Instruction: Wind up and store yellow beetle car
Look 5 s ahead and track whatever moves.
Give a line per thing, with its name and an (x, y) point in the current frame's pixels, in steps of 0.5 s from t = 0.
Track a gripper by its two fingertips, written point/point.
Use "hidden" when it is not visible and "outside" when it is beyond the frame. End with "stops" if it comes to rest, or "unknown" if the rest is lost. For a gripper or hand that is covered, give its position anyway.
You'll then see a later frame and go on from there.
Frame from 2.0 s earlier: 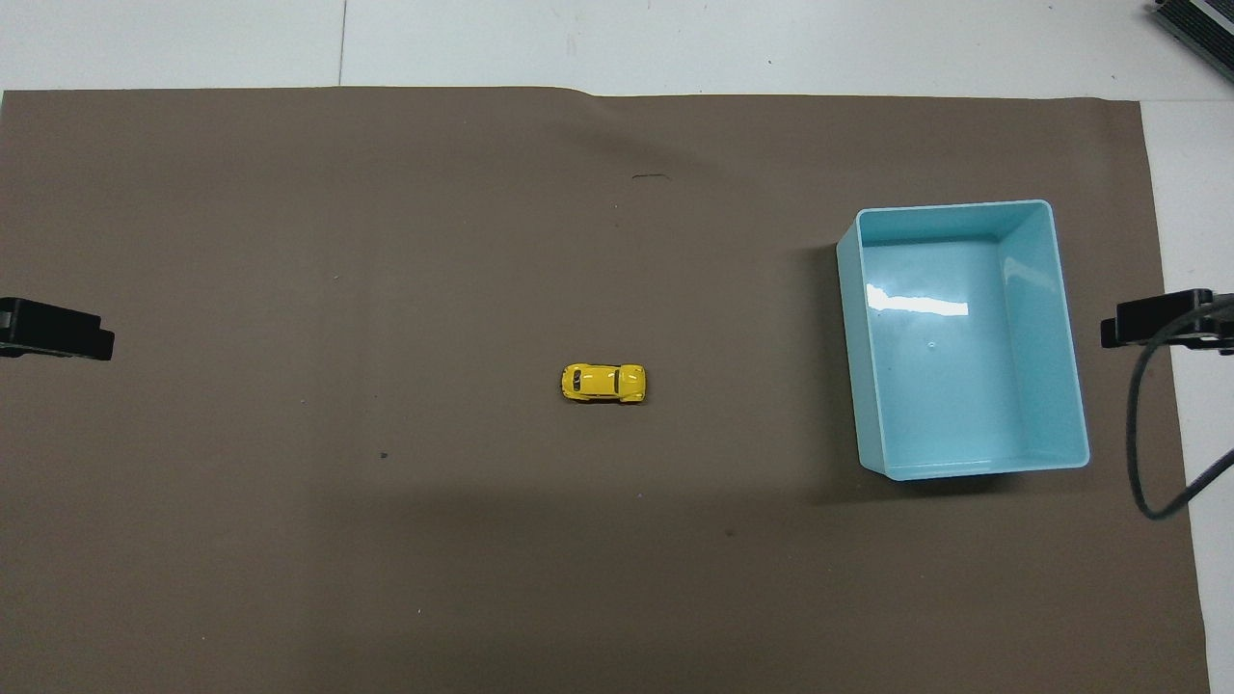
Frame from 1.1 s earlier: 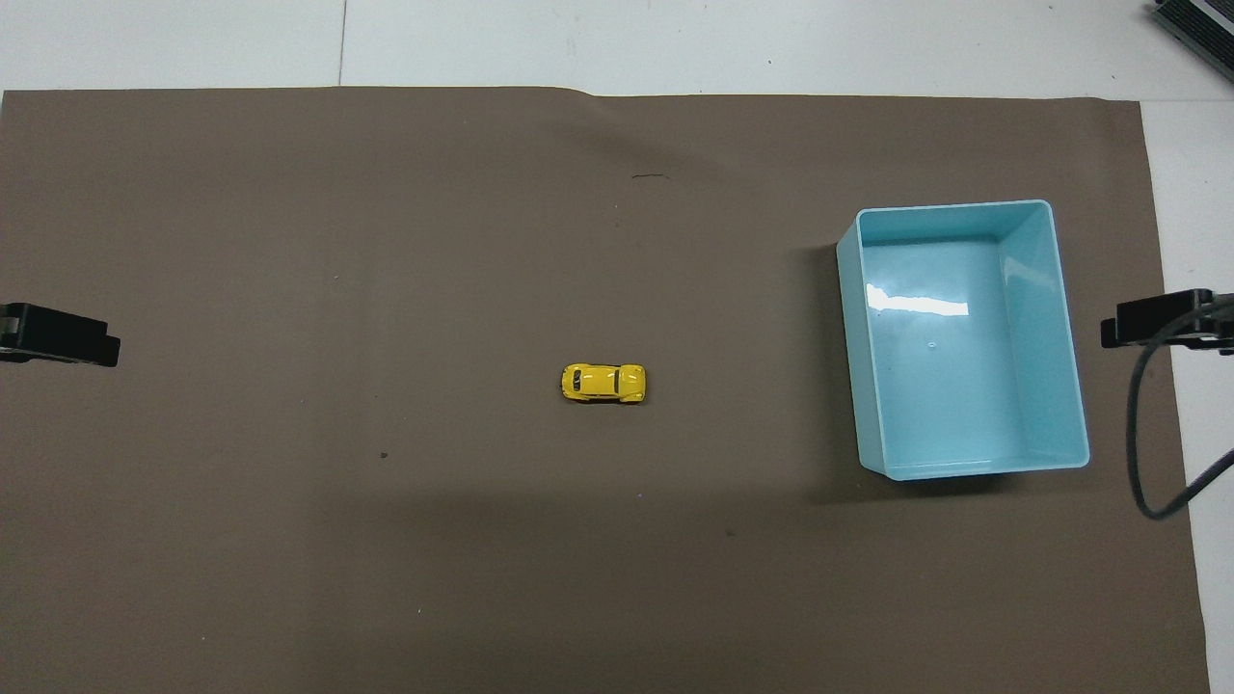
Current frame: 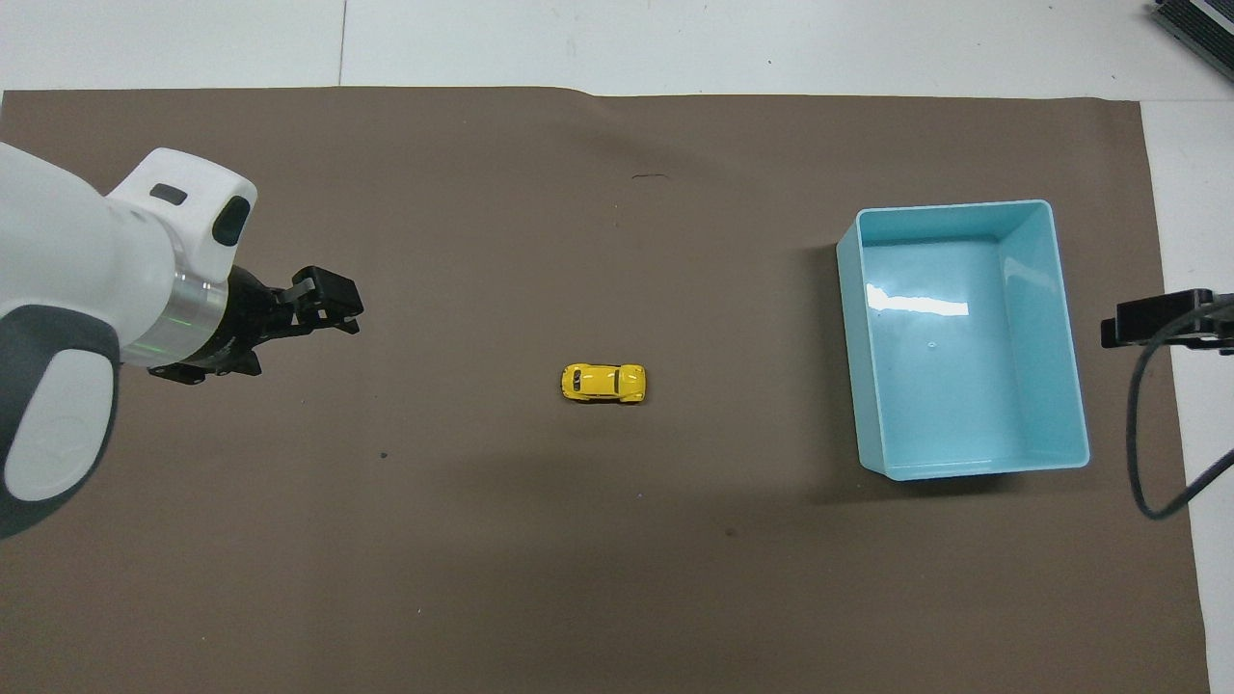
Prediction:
yellow beetle toy car: (604, 384) (604, 384) (604, 384) (604, 384) (604, 384) (604, 384) (604, 383) (603, 382) (596, 379) (563, 371) (530, 366)
robot's left gripper: (344, 320)/(252, 359) (377, 305)/(312, 377) (454, 303)/(432, 388) (538, 332)/(532, 408) (575, 332)/(570, 405) (599, 332)/(600, 400) (599, 342)/(602, 395) (598, 356)/(599, 389) (589, 357)/(591, 386) (552, 352)/(555, 381) (511, 347)/(514, 376)

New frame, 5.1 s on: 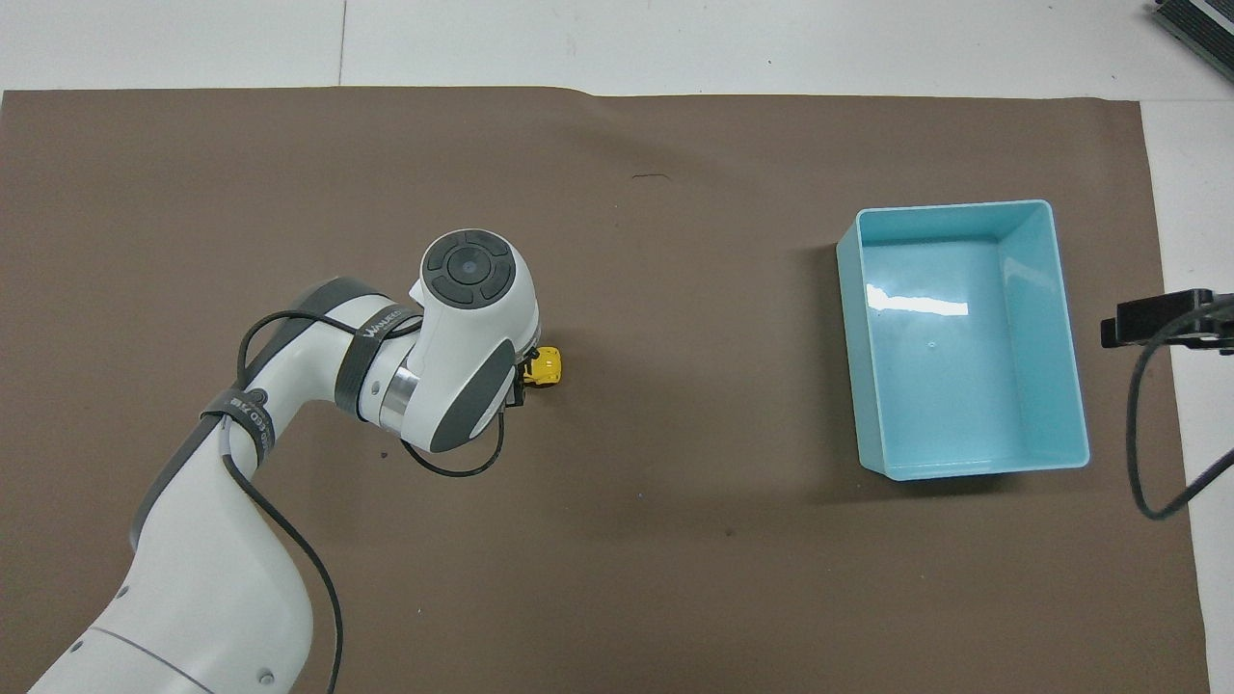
yellow beetle toy car: (521, 364) (542, 366) (686, 372) (799, 374) (810, 374) stops
robot's left gripper: (509, 347)/(512, 375) (502, 317)/(505, 384) (502, 310)/(505, 380) (500, 293)/(504, 364) (487, 262)/(484, 338) (477, 261)/(441, 331) (420, 255)/(363, 314) (319, 252)/(240, 297) (224, 280)/(129, 302) (130, 310)/(27, 305) (65, 336)/outside
robot's right gripper: (1223, 340)/(1112, 334) (1223, 340)/(1112, 334) (1223, 340)/(1112, 334) (1223, 340)/(1112, 334) (1223, 340)/(1112, 334) (1223, 340)/(1113, 334) (1223, 341)/(1113, 334) (1199, 335)/(1093, 355) (1134, 322)/(1052, 391) (1092, 317)/(1047, 418) (1012, 320)/(1002, 430)

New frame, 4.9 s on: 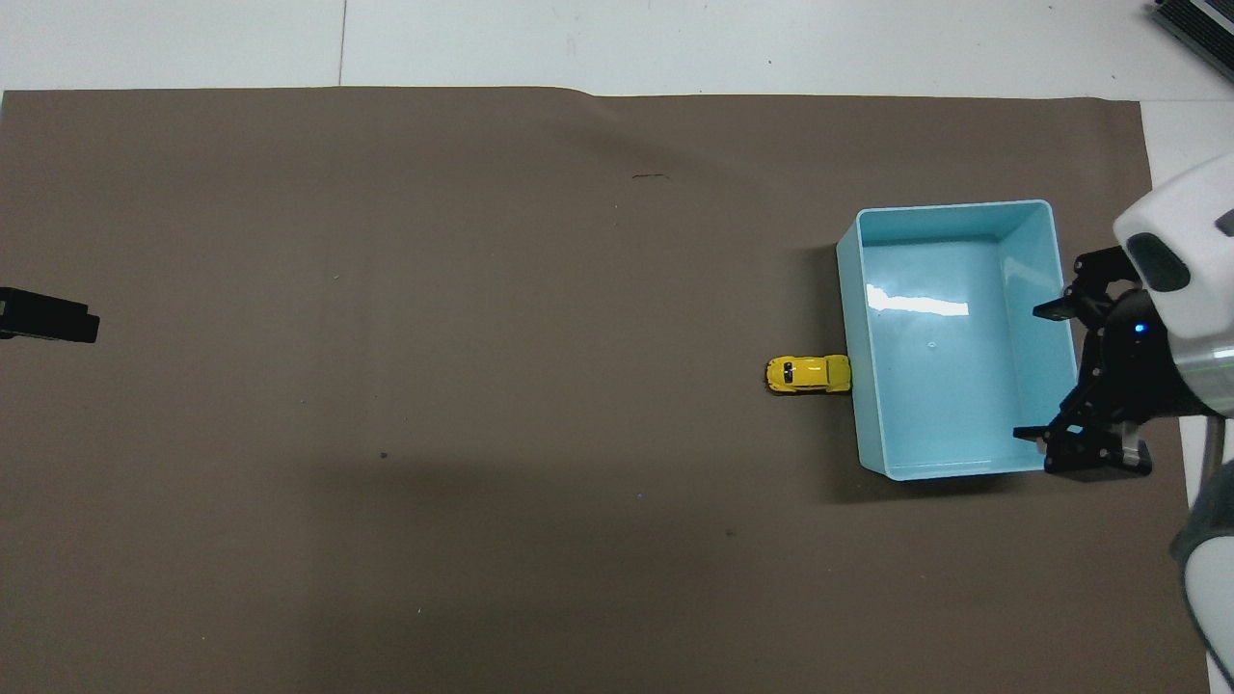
robot's left gripper: (79, 326)/outside (74, 362)/outside (116, 383)/outside (113, 383)/outside (114, 370)/outside stops
robot's right gripper: (1046, 318)/(1029, 428) (957, 309)/(964, 413) (908, 314)/(918, 409) (881, 327)/(891, 413) (864, 334)/(873, 415) (849, 343)/(857, 419) (836, 346)/(843, 418) (822, 343)/(829, 411) (815, 340)/(822, 406) (808, 353)/(814, 402) (805, 362)/(809, 393)

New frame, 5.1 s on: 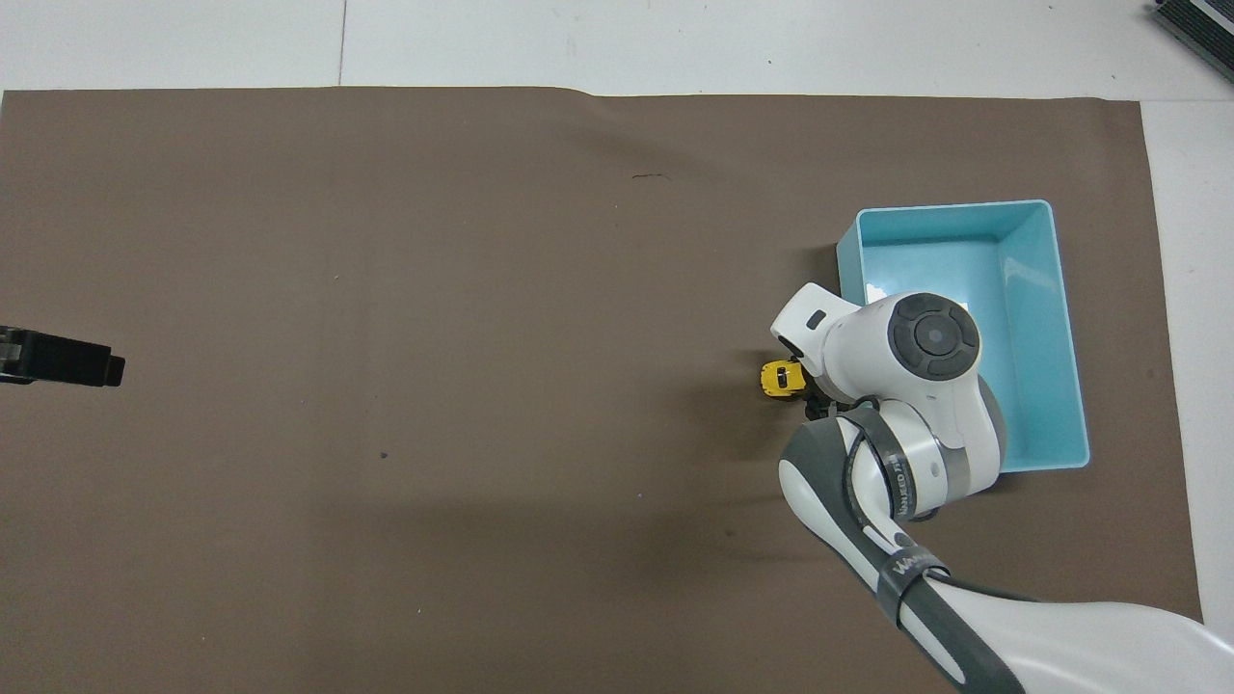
yellow beetle toy car: (804, 378) (795, 355) (802, 341) (827, 336) (878, 332) (934, 333) (976, 341) (977, 359) (968, 360) (954, 368) (946, 375)
robot's right gripper: (800, 359)/(804, 390) (786, 337)/(790, 369) (795, 320)/(800, 354) (816, 318)/(821, 353) (874, 312)/(880, 348) (937, 311)/(945, 346) (971, 323)/(981, 357) (972, 341)/(981, 375) (963, 341)/(971, 374) (949, 350)/(956, 381) (942, 356)/(949, 388)

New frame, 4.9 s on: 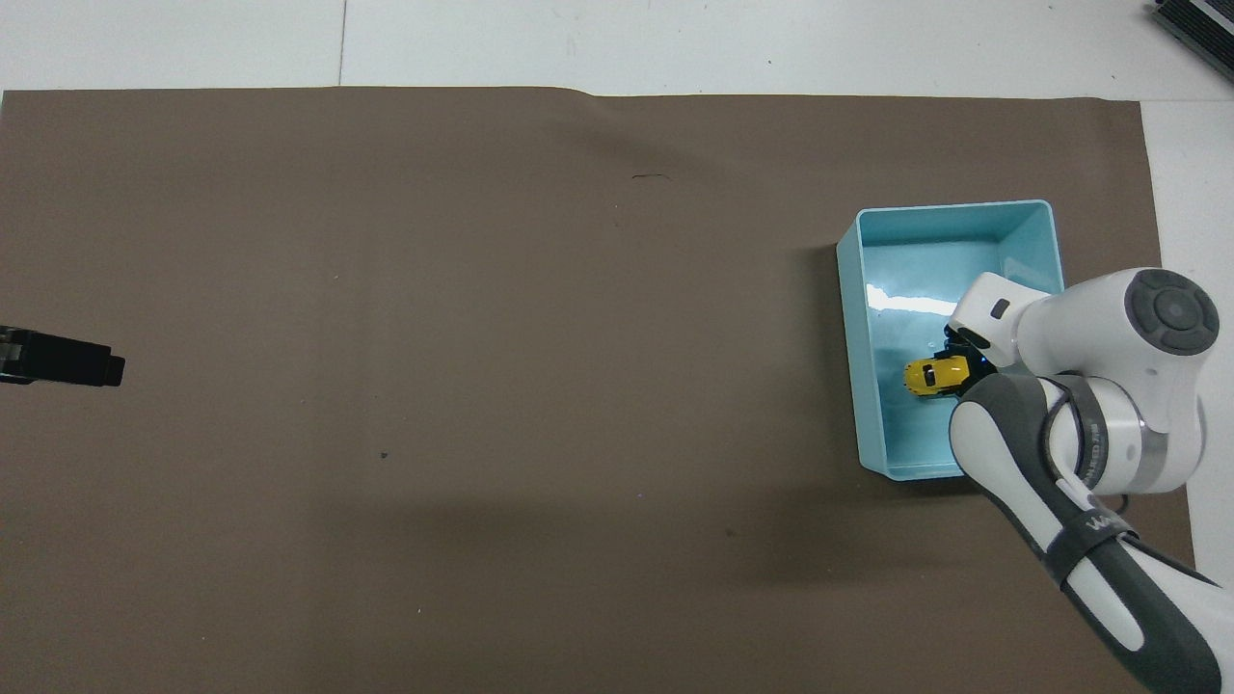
robot's right gripper: (943, 355)/(951, 387) (941, 358)/(948, 389) (941, 357)/(949, 389) (941, 341)/(956, 403) (941, 333)/(957, 400) (948, 311)/(963, 380) (955, 299)/(972, 370) (983, 287)/(999, 361) (1009, 256)/(1022, 335) (1028, 236)/(1039, 319) (1047, 220)/(1056, 308)

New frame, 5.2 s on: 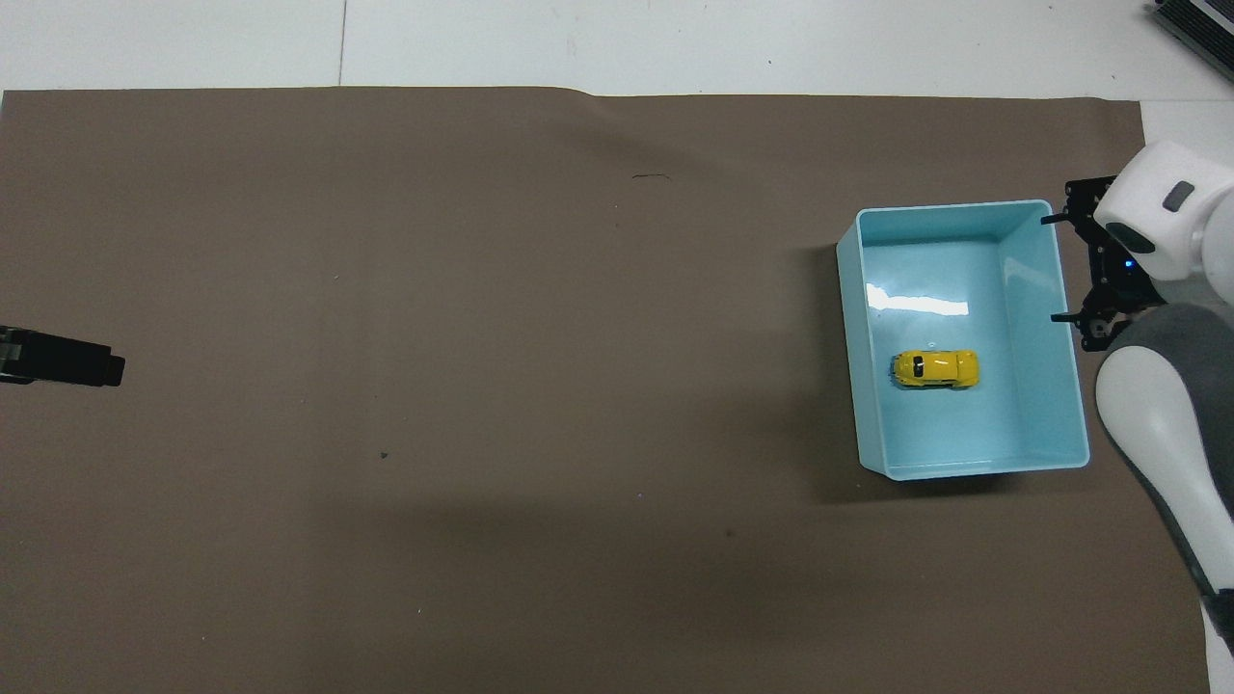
robot's right gripper: (1053, 223)/(1063, 311) (1062, 226)/(1068, 320) (1110, 248)/(1080, 342) (1112, 278)/(1044, 346) (1130, 306)/(1043, 349) (1141, 321)/(1043, 342) (1166, 301)/(1065, 316) (1169, 294)/(1064, 305) (1169, 299)/(1063, 307) (1163, 306)/(1057, 313) (1175, 305)/(1068, 311)

